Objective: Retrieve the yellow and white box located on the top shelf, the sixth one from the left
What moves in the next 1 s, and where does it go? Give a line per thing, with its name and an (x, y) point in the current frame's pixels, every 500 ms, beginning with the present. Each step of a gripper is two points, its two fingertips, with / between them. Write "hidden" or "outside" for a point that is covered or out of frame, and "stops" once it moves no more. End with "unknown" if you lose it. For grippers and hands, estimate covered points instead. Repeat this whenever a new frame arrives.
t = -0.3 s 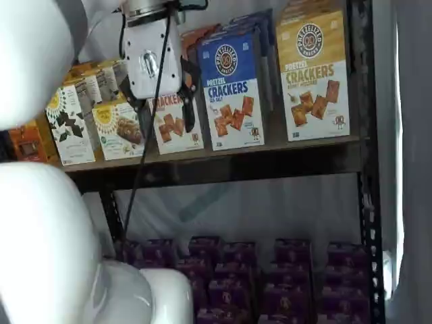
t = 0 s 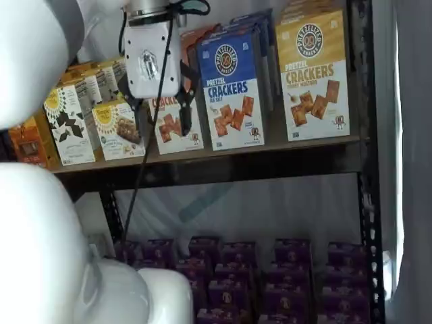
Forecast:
white gripper with black fingers: (141, 138)/(185, 136) (170, 134)/(212, 124) (213, 111)/(254, 99)

